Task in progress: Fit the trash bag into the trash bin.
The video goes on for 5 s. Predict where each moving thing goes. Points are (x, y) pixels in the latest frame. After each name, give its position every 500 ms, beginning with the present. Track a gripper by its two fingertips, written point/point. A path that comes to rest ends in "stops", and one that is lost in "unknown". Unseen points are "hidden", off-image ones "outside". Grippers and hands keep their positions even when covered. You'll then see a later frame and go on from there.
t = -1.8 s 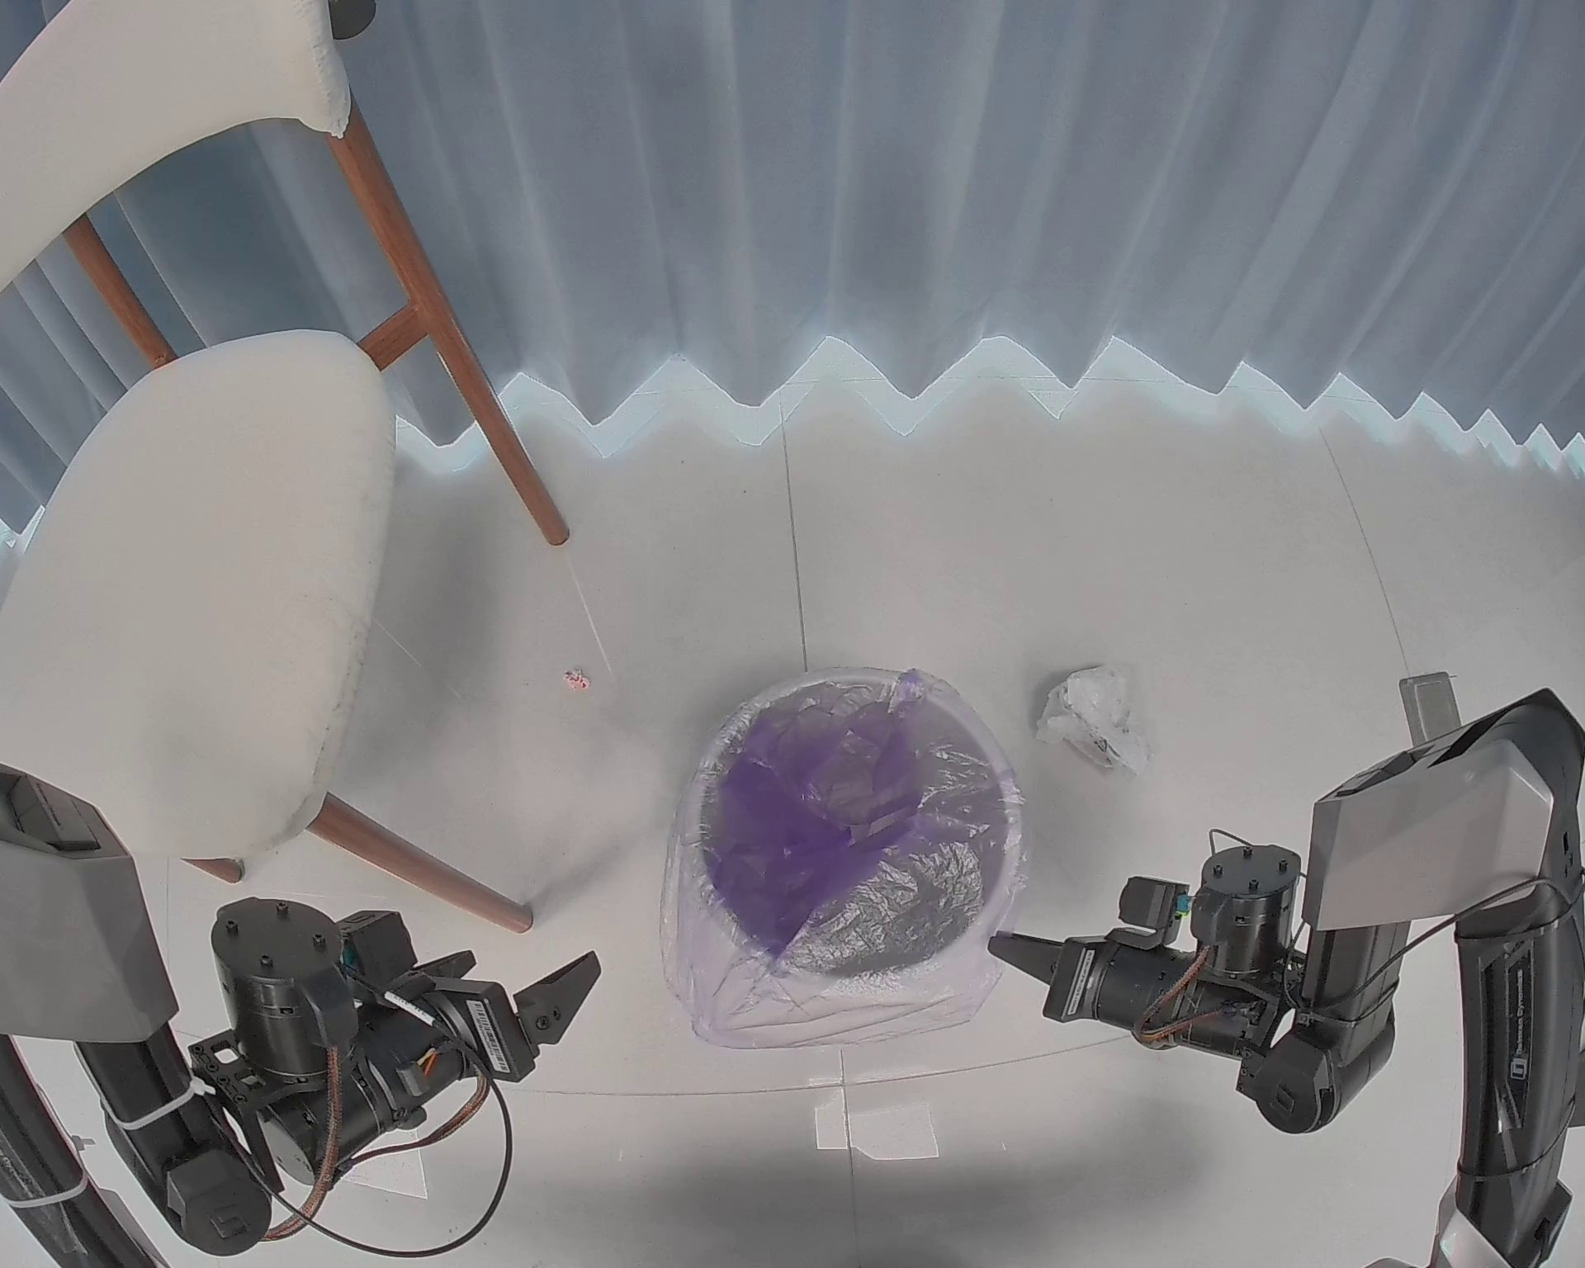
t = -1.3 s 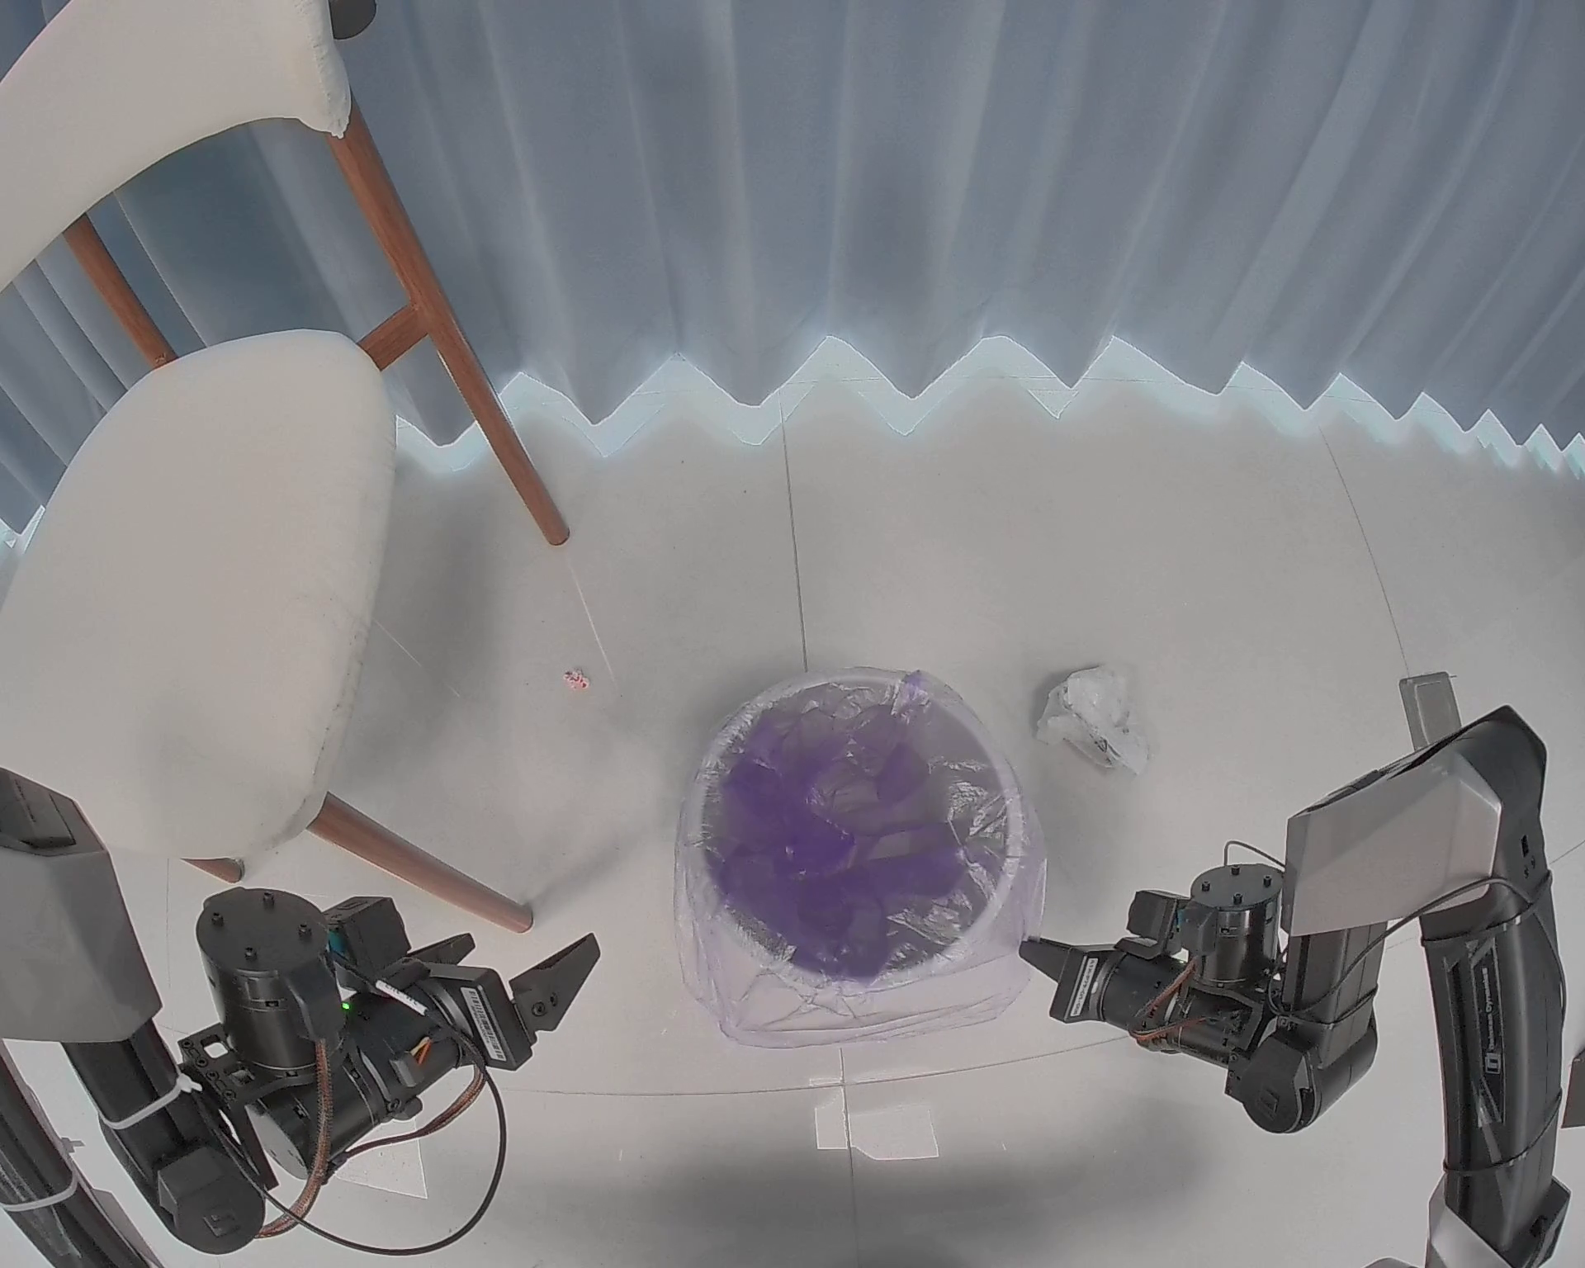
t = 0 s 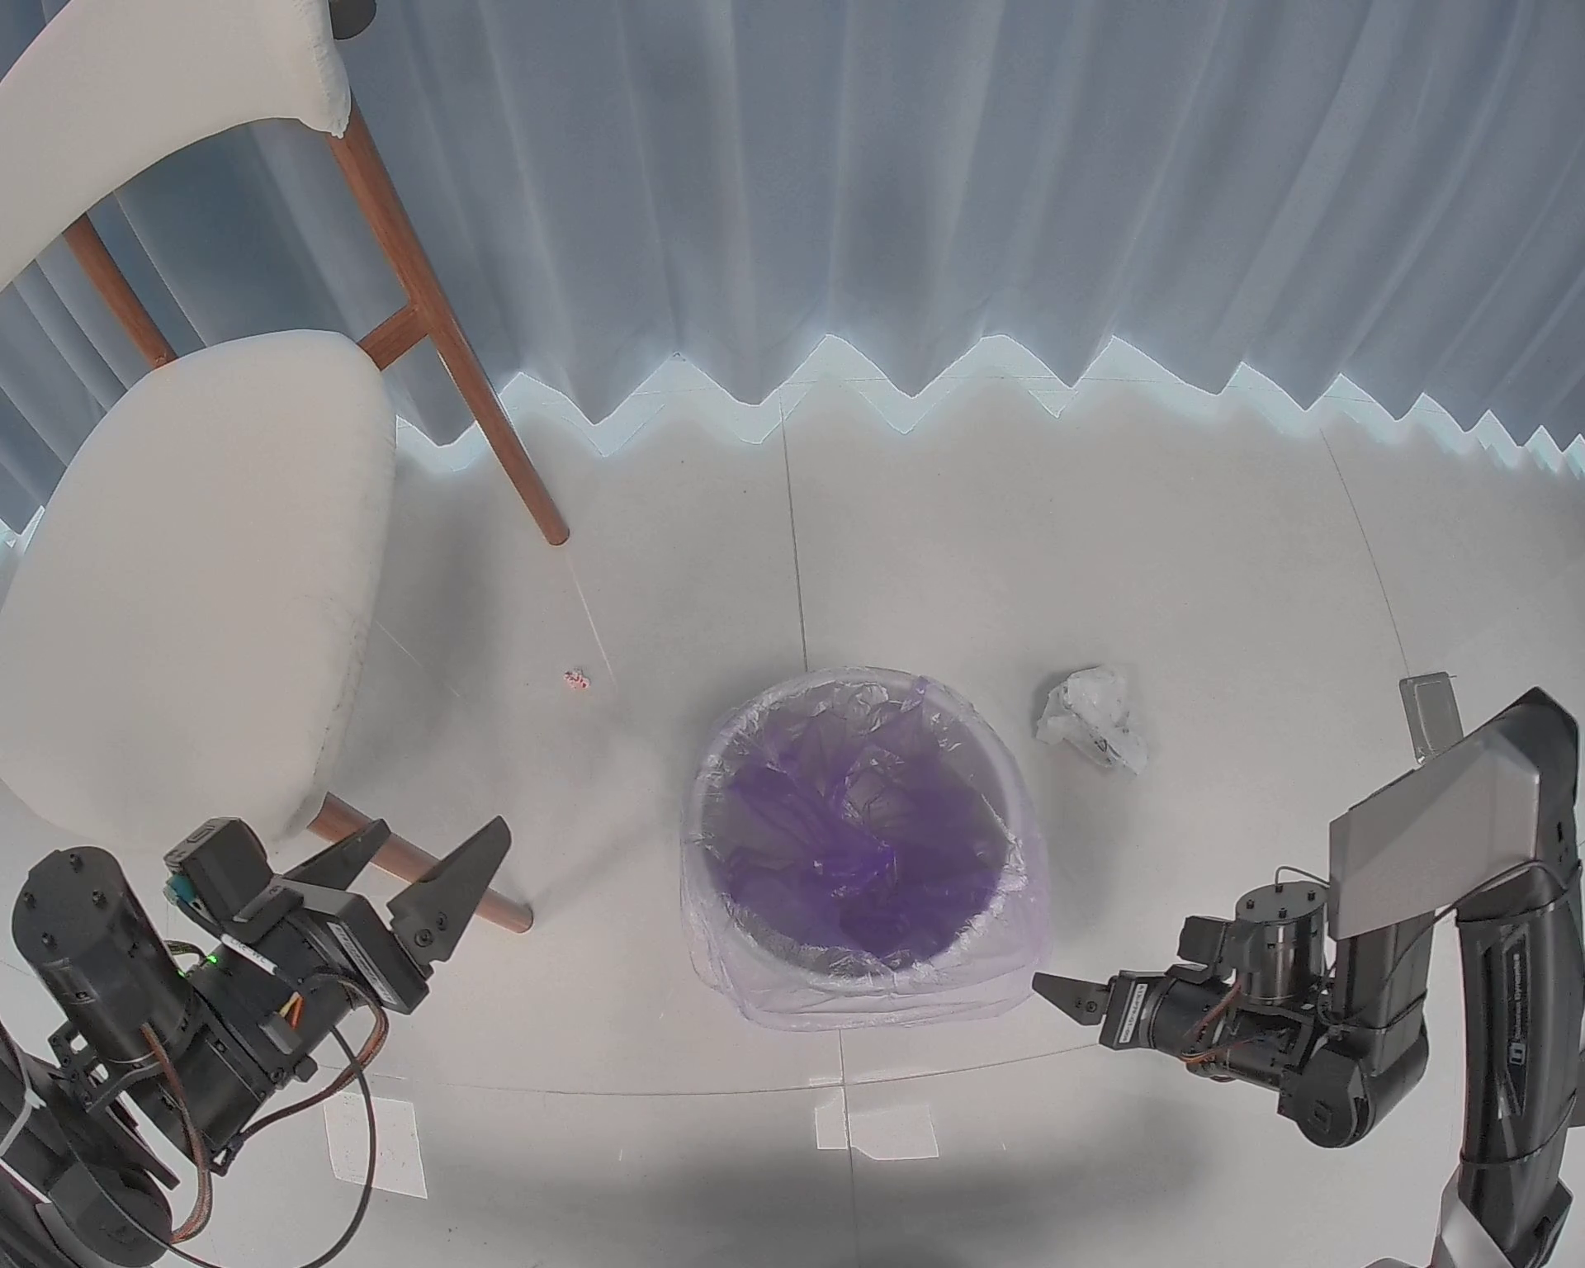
robot's left gripper: (385, 832)/(499, 834) (279, 760)/(380, 753) (214, 787)/(308, 787) (206, 894)/(304, 915) (214, 1005)/(317, 1078) (219, 1017)/(321, 1101) (235, 1052)/(340, 1143) (223, 995)/(331, 1092) (243, 987)/(358, 1085) (242, 984)/(356, 1082) (241, 964)/(352, 1061)
robot's right gripper: (1039, 989)/(1121, 988) (1120, 882)/(1202, 873) (1287, 821)/(1367, 819) (1298, 849)/(1380, 825) (1237, 891)/(1314, 854) (1174, 909)/(1252, 862) (1079, 958)/(1140, 882) (1036, 944)/(1086, 857) (1024, 931)/(1030, 919) (1023, 926)/(1025, 922) (1024, 953)/(1066, 888)

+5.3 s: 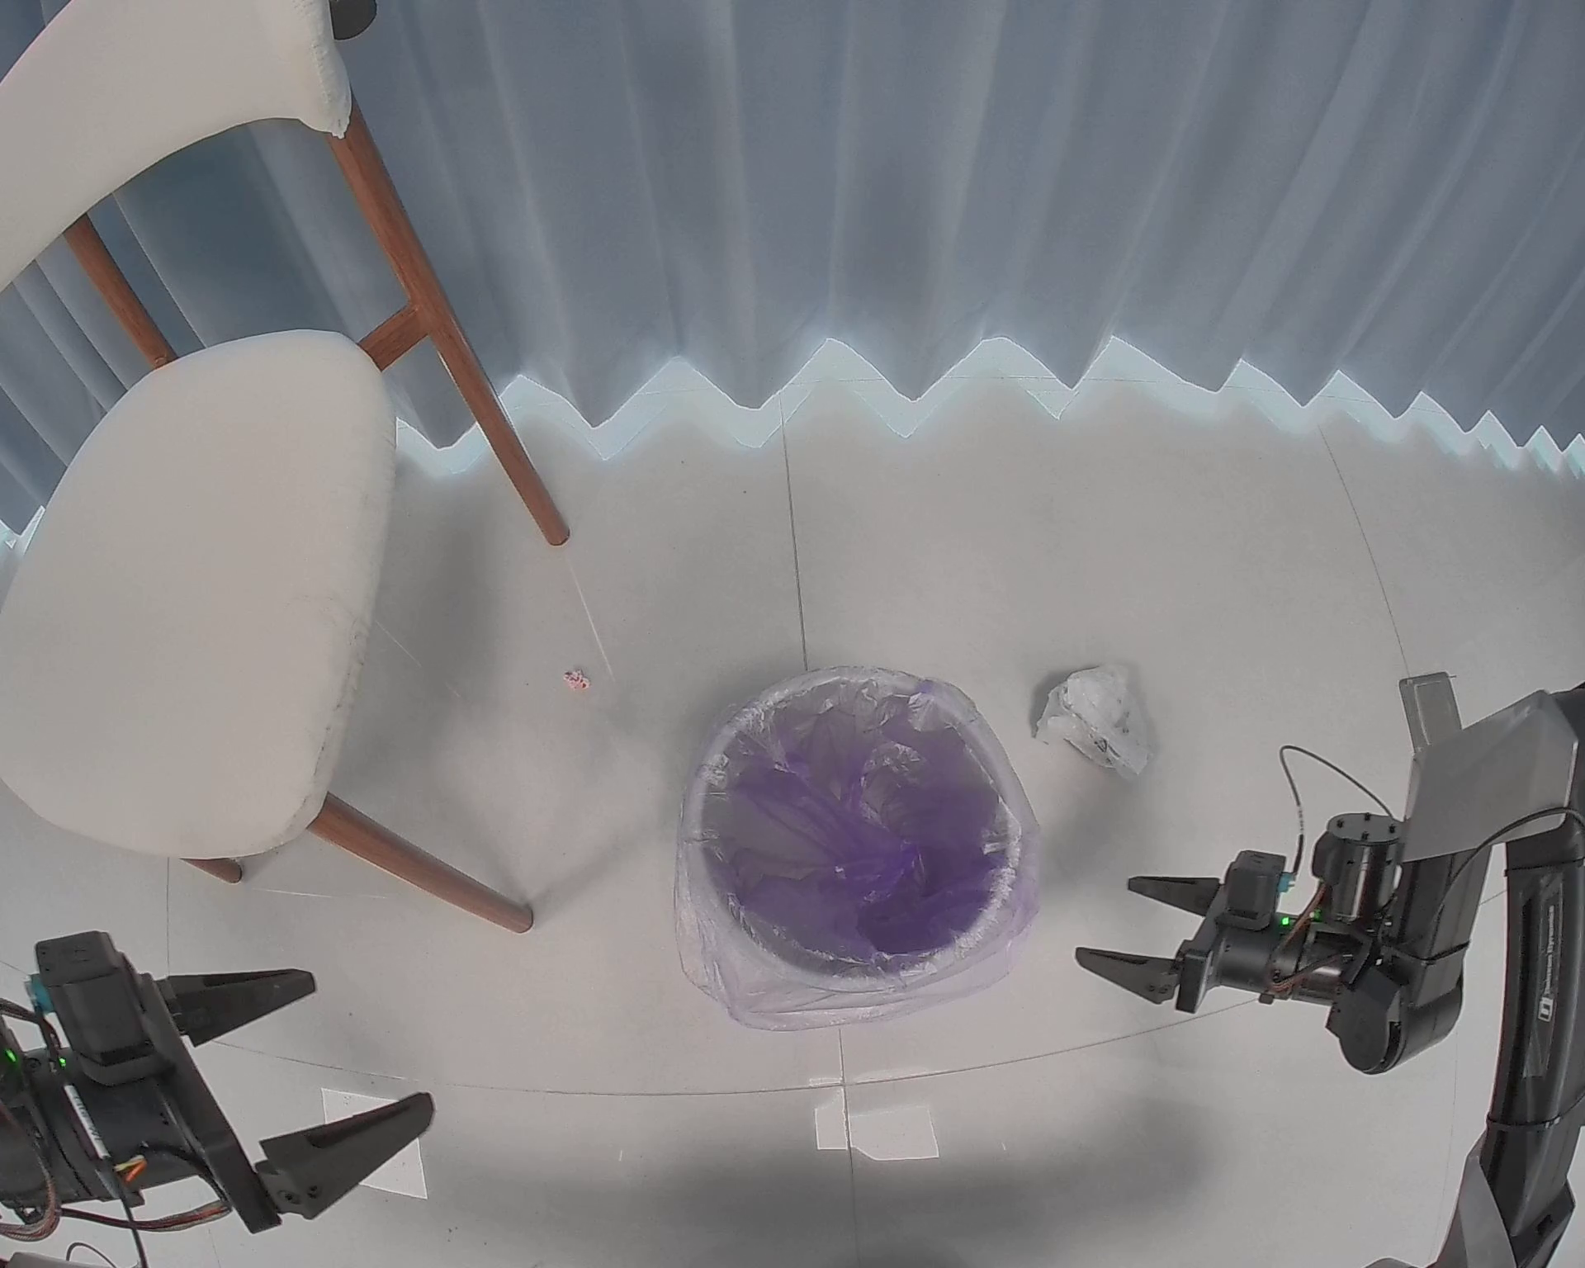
robot's left gripper: (315, 985)/(426, 1104) (509, 995)/(630, 1084) (645, 993)/(754, 1075) (661, 1013)/(761, 1093) (699, 956)/(801, 1025) (744, 986)/(750, 990) (737, 990)/(742, 993) (723, 1013)/(728, 1016) (705, 965)/(761, 998) (627, 932)/(744, 1002) (446, 779)/(593, 831)
robot's right gripper: (1084, 962)/(1132, 897) (1196, 903)/(1248, 844) (1243, 890)/(1296, 823) (1257, 897)/(1310, 823) (1260, 896)/(1313, 820) (1265, 895)/(1318, 818) (1266, 899)/(1320, 821) (1267, 900)/(1320, 823) (1266, 901)/(1320, 824) (1264, 902)/(1319, 827) (1284, 842)/(1351, 822)

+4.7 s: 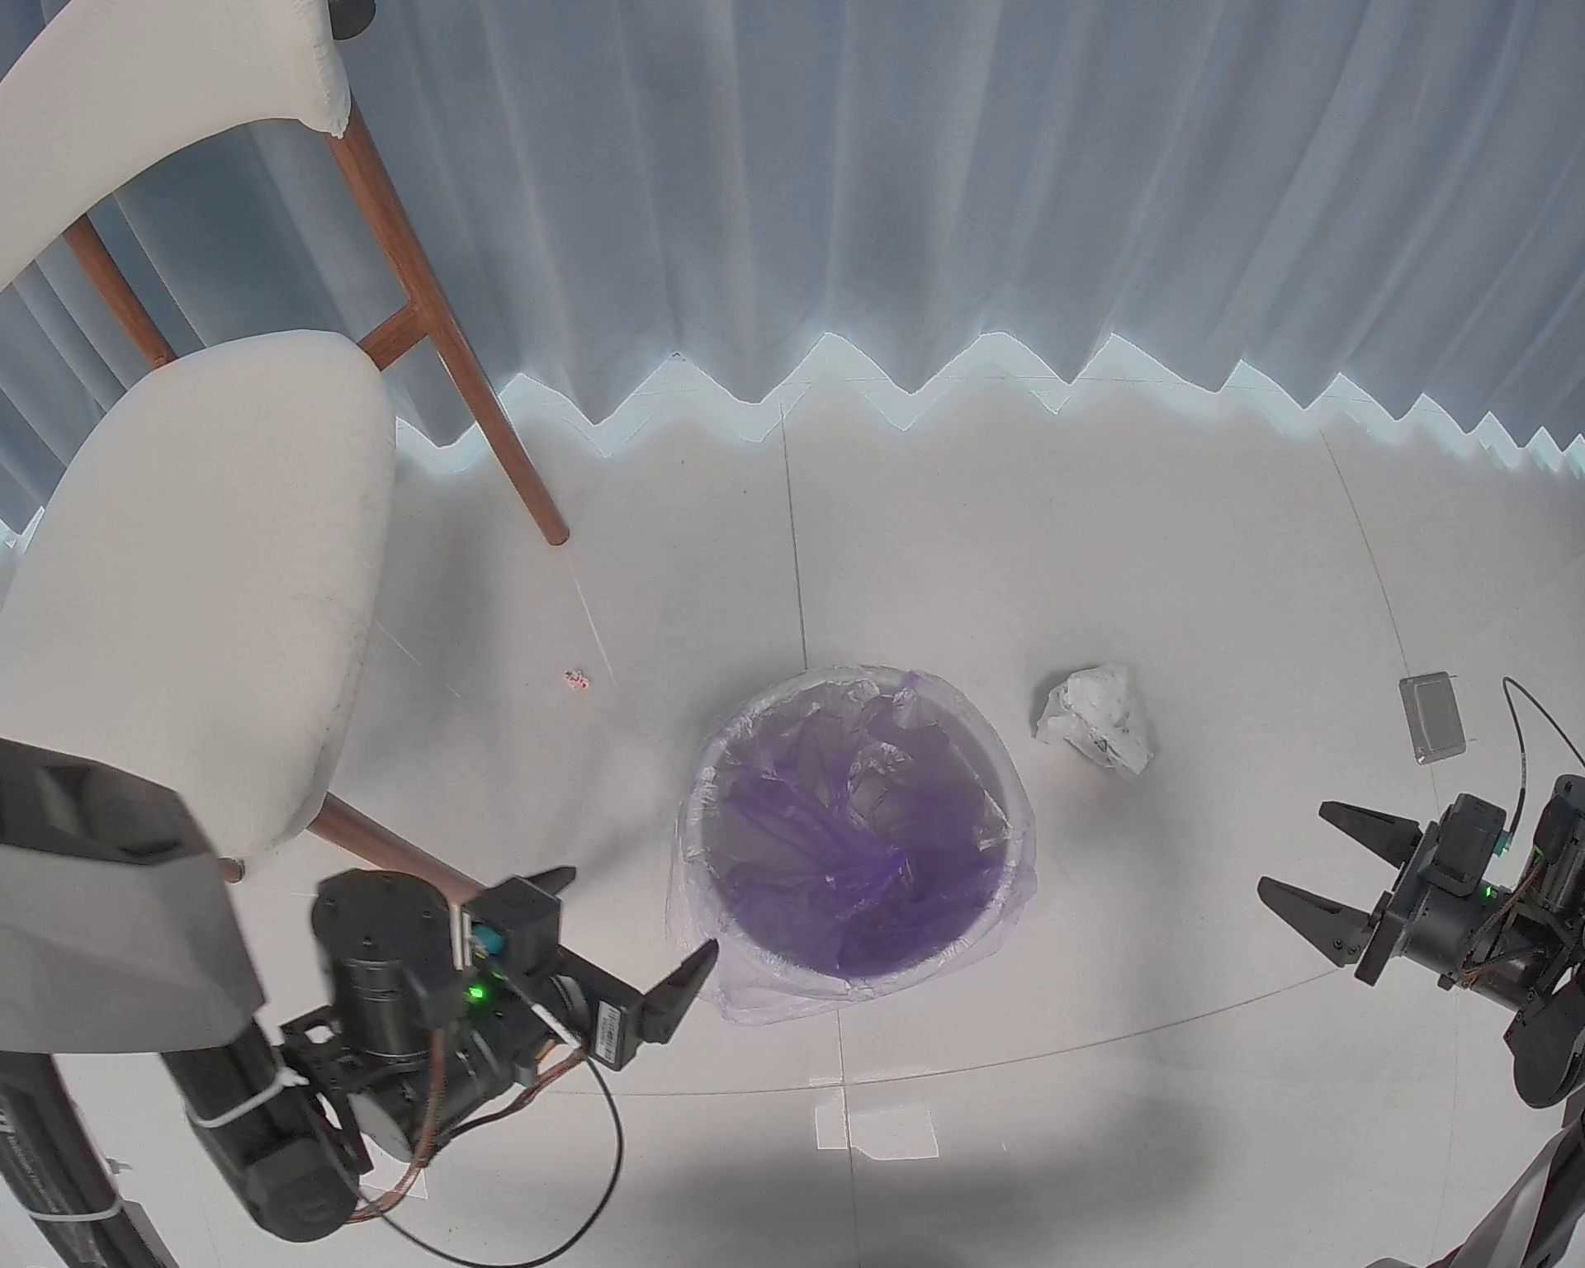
purple plastic trash bag: (852, 842) (852, 842) (852, 842) (852, 857) (855, 925) (857, 958) stops
crumpled white wad: (1092, 716) (1092, 716) (1092, 716) (1094, 727) (1103, 777) (1107, 805) (1107, 805) (1106, 804) (1103, 801) (1101, 799) (1117, 796)
robot's left gripper: (573, 880)/(707, 952) (351, 736)/(468, 726) (245, 693)/(302, 644) (228, 761)/(274, 743) (197, 738)/(234, 717) (185, 723)/(224, 706) (161, 689)/(211, 676) (164, 729)/(226, 739) (145, 728)/(203, 740) (138, 767)/(194, 789) (132, 759)/(185, 781)
robot's right gripper: (1265, 897)/(1322, 825) (1291, 807)/(1357, 816) (1293, 914)/(1364, 906) (1280, 904)/(1357, 890) (1234, 909)/(1318, 897) (1179, 852)/(1264, 843) (1123, 807)/(1205, 804) (1092, 786)/(1172, 786) (1061, 791)/(1140, 790) (1094, 794)/(1099, 794) (1105, 767)/(1110, 767)

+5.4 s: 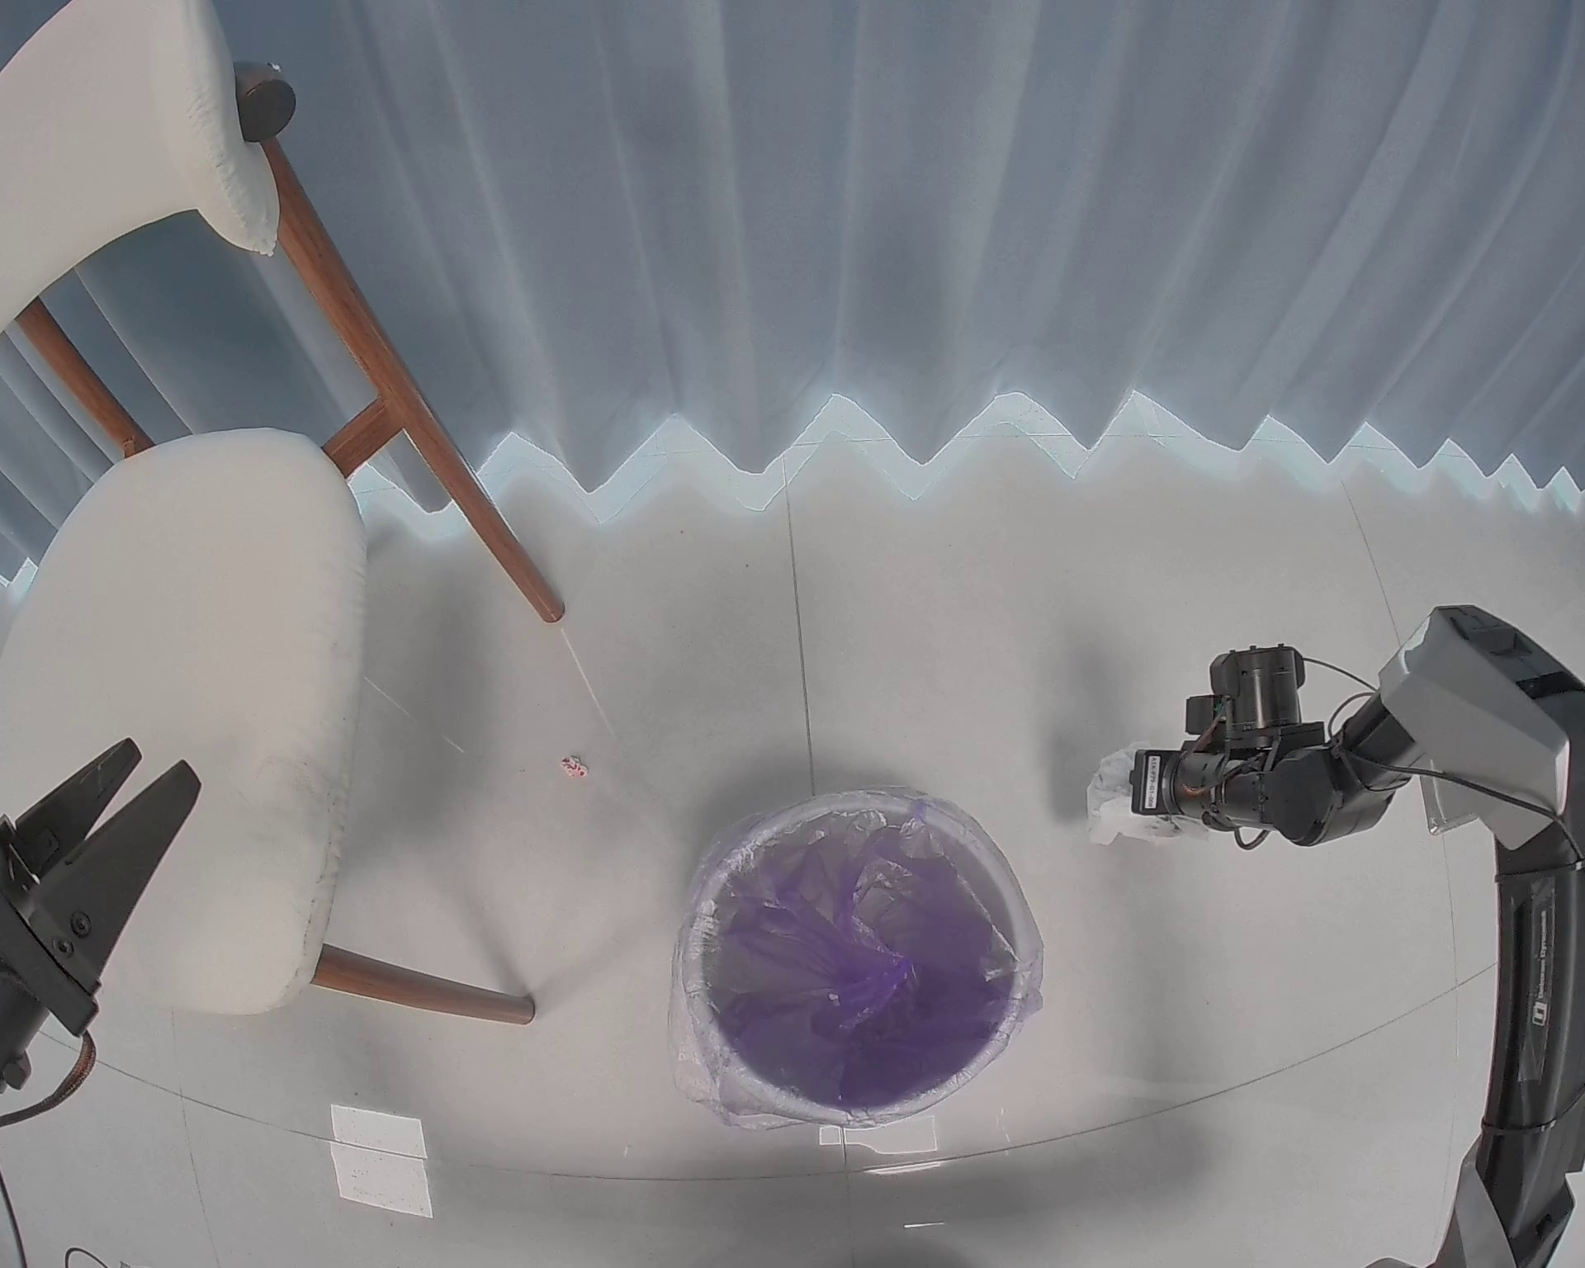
purple plastic trash bag: (857, 958) (857, 958) (865, 958) (887, 958) (908, 958) (921, 958) stops
crumpled white wad: (1139, 795) (1205, 766) (1257, 759) (1259, 793) (1262, 827) (1231, 856) (1153, 877) (1060, 874) (993, 898) (948, 921) (907, 940)
robot's left gripper: (134, 749)/(188, 778) (144, 773)/(219, 825) (104, 770)/(189, 800) (80, 832)/(174, 881) (41, 836)/(130, 878) (32, 871)/(117, 924) (19, 889)/(109, 956) (30, 952)/(136, 1043) (100, 1056)/(220, 1144) (136, 1080)/(262, 1188) (136, 1080)/(260, 1186)
robot's right gripper: (1133, 782)/(1138, 782) (1203, 739)/(1208, 739) (1297, 749)/(1303, 749) (1351, 791)/(1356, 790) (1321, 820)/(1327, 817) (1254, 873)/(1260, 868) (1164, 902)/(1171, 896) (1063, 879)/(1069, 873) (984, 889)/(990, 884) (943, 913)/(949, 908) (928, 941)/(937, 935)

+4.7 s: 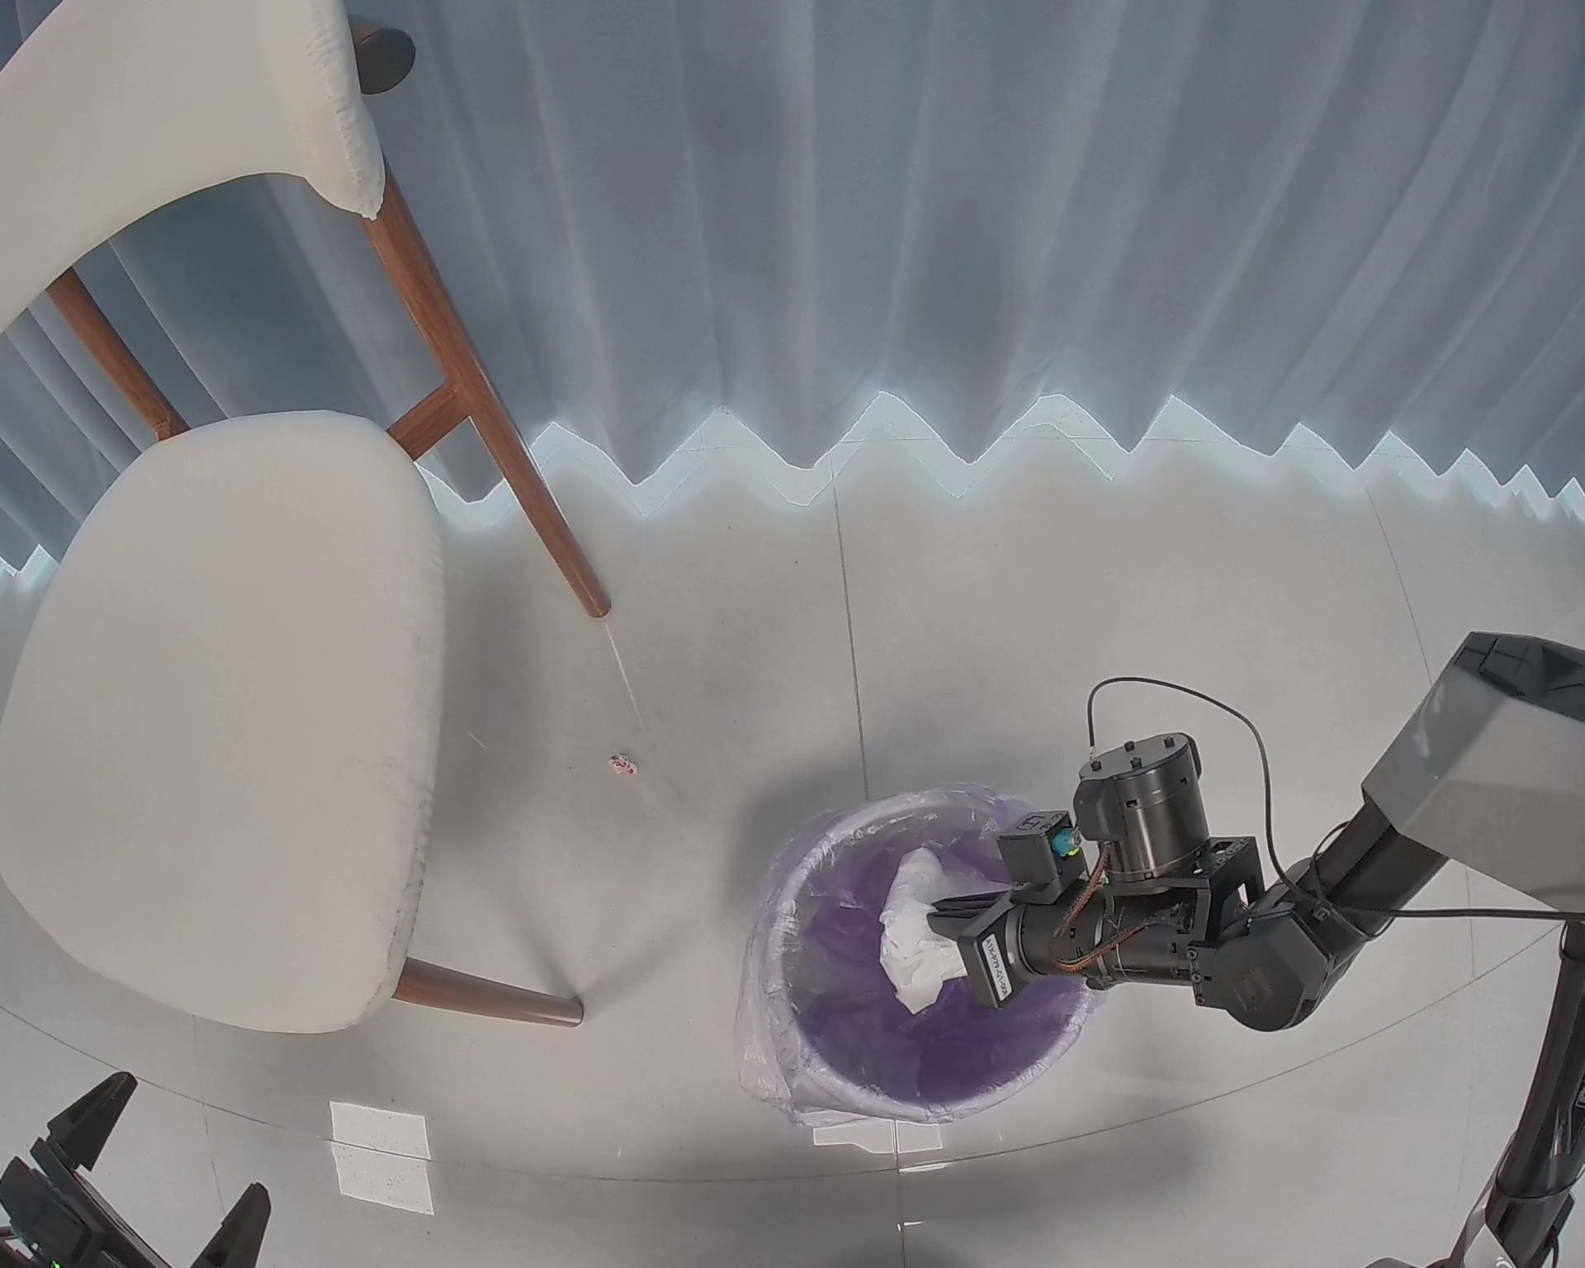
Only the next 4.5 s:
crumpled white wad: (934, 929) (894, 945) stops
robot's left gripper: (136, 1080)/(262, 1188) (135, 1080)/(260, 1186) (136, 1080)/(261, 1187) (117, 1072)/(239, 1163) (77, 1062)/(190, 1117) (78, 1062)/(198, 1131) (89, 1064)/(216, 1149) (74, 1059)/(197, 1133) (66, 1060)/(184, 1122) (103, 1080)/(223, 1156)
robot's right gripper: (933, 926)/(939, 921) (904, 956)/(955, 915) (907, 950)/(1004, 881) (1065, 879)/(1168, 817) (1308, 883)/(1399, 836) (1403, 905)/(1487, 858) (1456, 1014)/(1538, 943) (1472, 1090)/(1556, 1002) (1508, 1049)/(1573, 1003) (1466, 1101)/(1548, 1014)

